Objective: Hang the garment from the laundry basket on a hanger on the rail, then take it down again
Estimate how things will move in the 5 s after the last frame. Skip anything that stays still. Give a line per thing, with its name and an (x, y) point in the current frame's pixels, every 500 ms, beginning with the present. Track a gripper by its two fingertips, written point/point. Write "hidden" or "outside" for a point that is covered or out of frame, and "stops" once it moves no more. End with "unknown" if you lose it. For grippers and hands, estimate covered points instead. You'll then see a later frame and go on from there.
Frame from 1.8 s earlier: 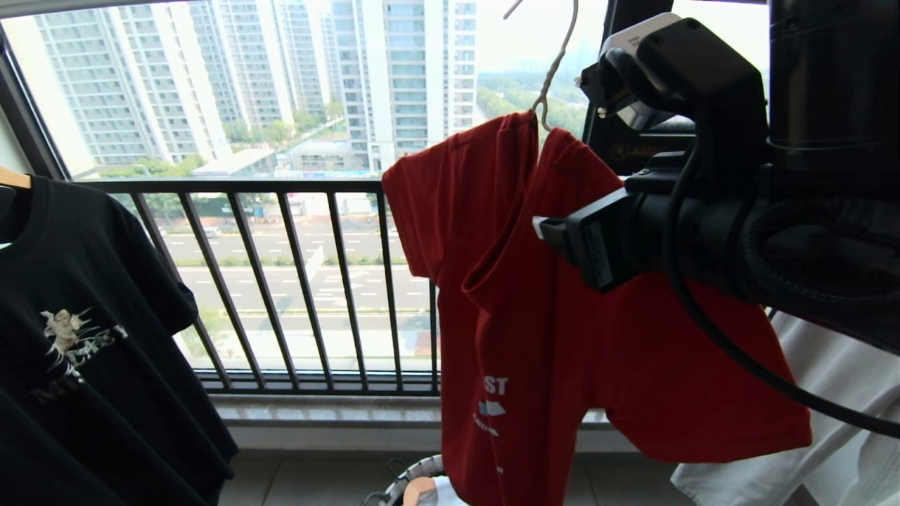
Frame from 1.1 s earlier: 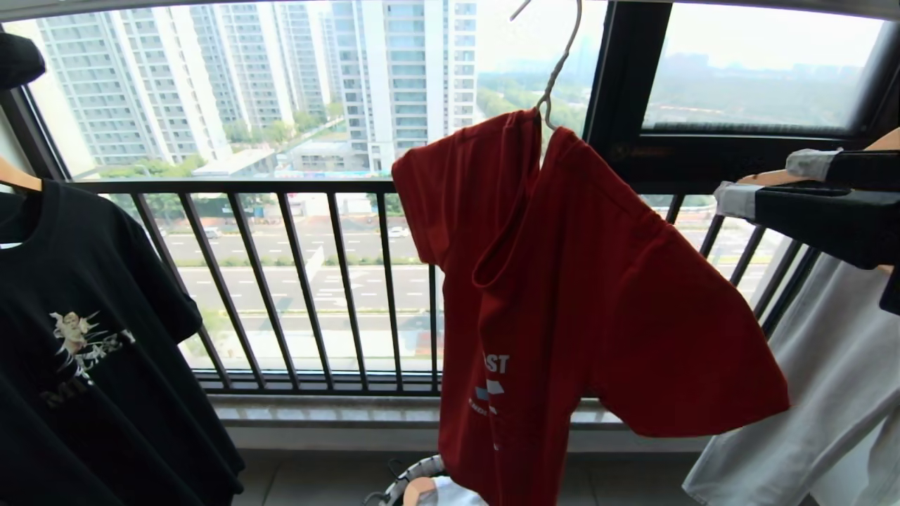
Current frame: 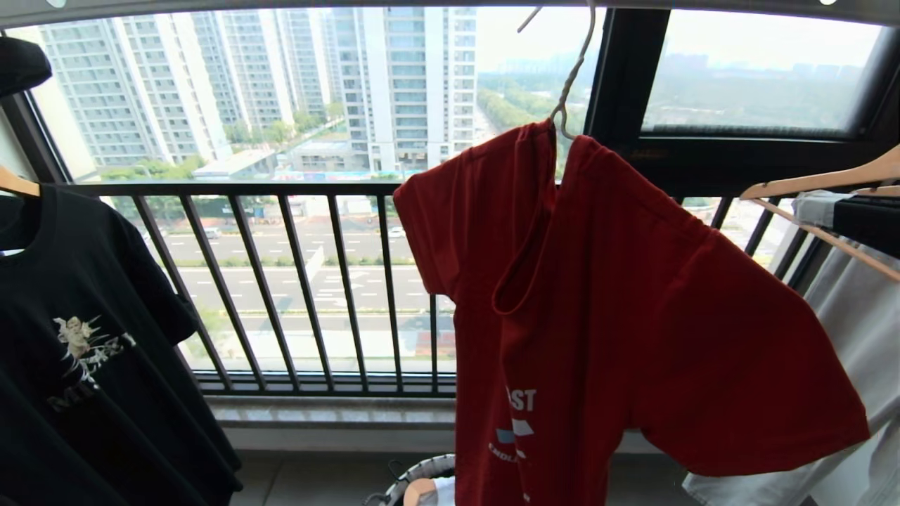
red T-shirt: (605, 329) (551, 324) (554, 337) (566, 351) (548, 342) (568, 338) (569, 355) (541, 344) (562, 347) stops
white wire hanger: (574, 145) (541, 178) (541, 195) (548, 209) (543, 204) (554, 207) (552, 210) (536, 207) (543, 205) stops
robot's left gripper: (43, 58)/(40, 54) (41, 57)/(38, 52) (34, 52)/(30, 48) (31, 51)/(27, 46) (33, 52)/(29, 48) (33, 53)/(29, 49) (22, 49)/(18, 44) (19, 49)/(15, 44) (23, 54)/(19, 49) (22, 55)/(18, 50) (14, 50)/(10, 46)
robot's right gripper: (794, 212)/(796, 211) (796, 210)/(798, 209) (799, 207)/(800, 206) (801, 204)/(803, 203) (804, 201)/(806, 200) (773, 166)/(775, 165) (699, 190)/(701, 189) (660, 221)/(662, 220) (726, 352)/(746, 332) (733, 401)/(779, 338) (664, 429)/(695, 379)

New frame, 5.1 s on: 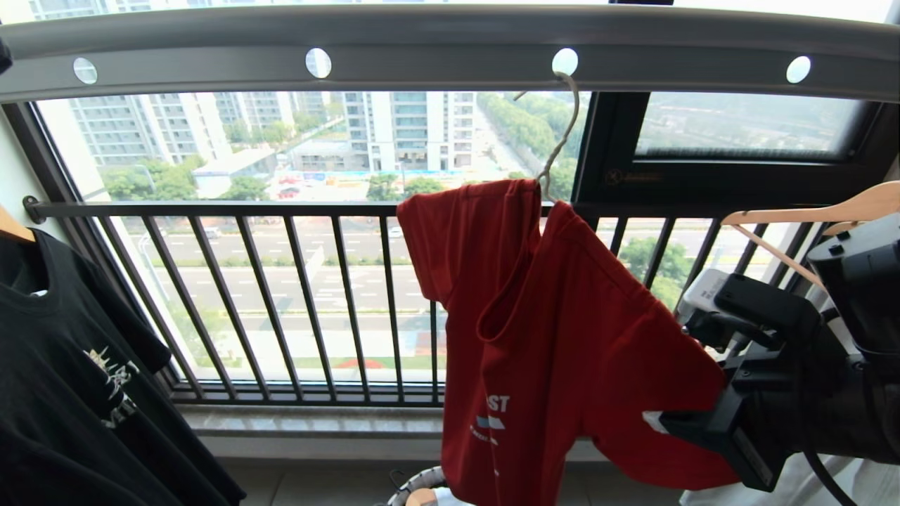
red T-shirt: (564, 349) (584, 354) (603, 360) (608, 366) (610, 389) (536, 347) (504, 322) (522, 323) (567, 354) (573, 360) (562, 353)
white wire hanger: (550, 205) (577, 214) (603, 224) (613, 228) (595, 229) (533, 204) (510, 193) (533, 199) (580, 217) (585, 224) (564, 218)
robot's left gripper: (11, 48)/(6, 43) (3, 42)/outside outside outside outside outside outside outside outside stops
robot's right gripper: (654, 420)/(678, 382) (696, 415)/(698, 411) (715, 448)/(717, 443) (720, 451)/(722, 447) (715, 468)/(740, 420) (713, 483)/(743, 426) (675, 425)/(676, 424) (683, 432)/(705, 399) (739, 424)/(777, 369) (739, 427)/(783, 362) (711, 445)/(724, 410)

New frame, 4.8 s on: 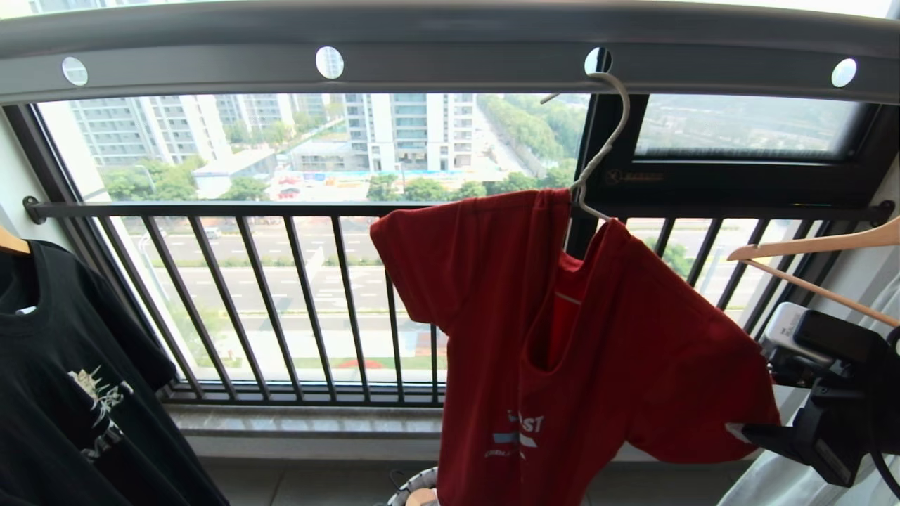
red T-shirt: (567, 357) (555, 348) (547, 349) (558, 353) (575, 373) (577, 379) (555, 363) (525, 344) (525, 344) (547, 355) (569, 367)
white wire hanger: (577, 224) (545, 209) (526, 198) (552, 210) (587, 227) (589, 229) (564, 219) (535, 205) (535, 204) (557, 212) (579, 220)
robot's left gripper: outside outside outside outside outside outside outside (2, 46)/outside (22, 56)/(18, 52) stops
robot's right gripper: (731, 430)/(755, 382) (704, 426)/(704, 424) (717, 446)/(717, 444) (708, 446)/(714, 432) (732, 447)/(760, 393) (778, 400)/(822, 323) (732, 355)/(764, 274) (652, 326)/(675, 254) (608, 313)/(630, 250) (591, 311)/(609, 262) (603, 286)/(604, 282)

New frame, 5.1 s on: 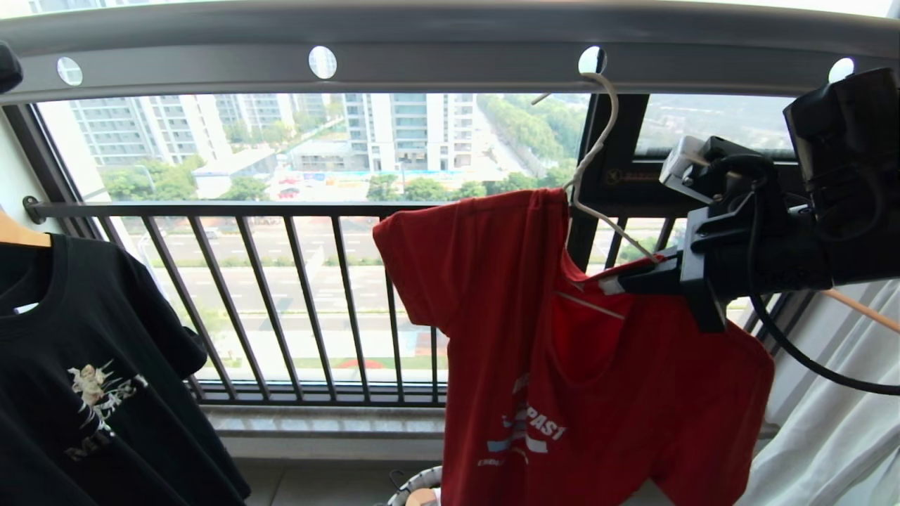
white wire hanger: (585, 222) (588, 220) (587, 218) (584, 215) (584, 215) (585, 214) (588, 212) stops
robot's left gripper: (22, 64)/(18, 60) (123, 163)/(118, 160) (290, 257)/(288, 256) (436, 278)/(447, 277) (466, 286)/(528, 299) (476, 267)/(556, 280) (509, 260)/(548, 266) (533, 247)/(536, 247) (476, 214)/(479, 214) (424, 191)/(426, 191) (433, 213)/(436, 213)
robot's right gripper: (605, 285)/(607, 282) (610, 282)/(612, 278) (610, 278)/(611, 274) (604, 275)/(605, 272) (603, 276)/(605, 273) (604, 275)/(605, 272) (606, 273)/(608, 269) stops

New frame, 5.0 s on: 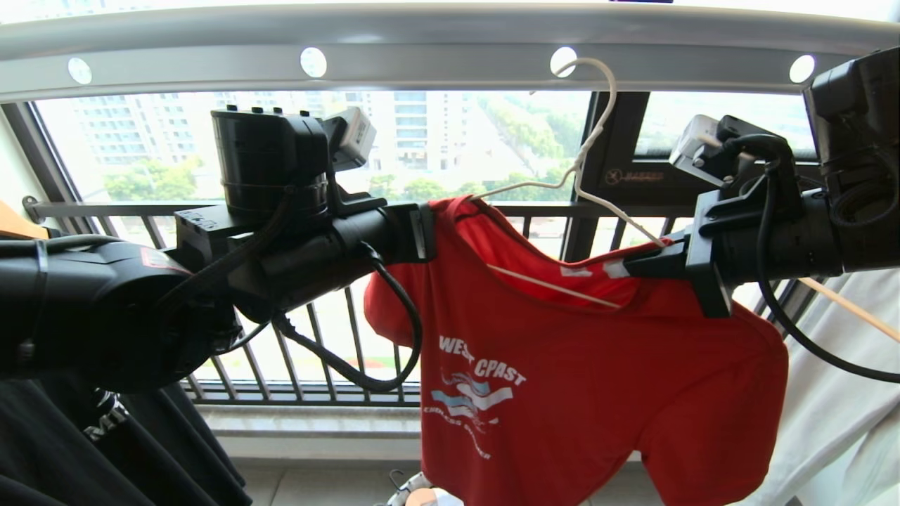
white wire hanger: (591, 209) (591, 214) (590, 215) (587, 214) (578, 219) (575, 223) (570, 220) (570, 218) (579, 219) stops
robot's left gripper: (433, 213)/(436, 213) (458, 221)/(462, 221) (423, 221)/(474, 220) (344, 182)/(424, 170) (312, 170)/(403, 151) (308, 182)/(400, 164) (346, 253)/(435, 261) (308, 309)/(337, 317) (145, 354)/(148, 354) outside outside
robot's right gripper: (610, 269)/(611, 266) (610, 272)/(611, 269) (611, 271)/(613, 268) (606, 275)/(609, 267) (605, 315)/(622, 274) (653, 356)/(675, 297) (742, 368)/(757, 280) (889, 340)/(888, 298) outside outside outside

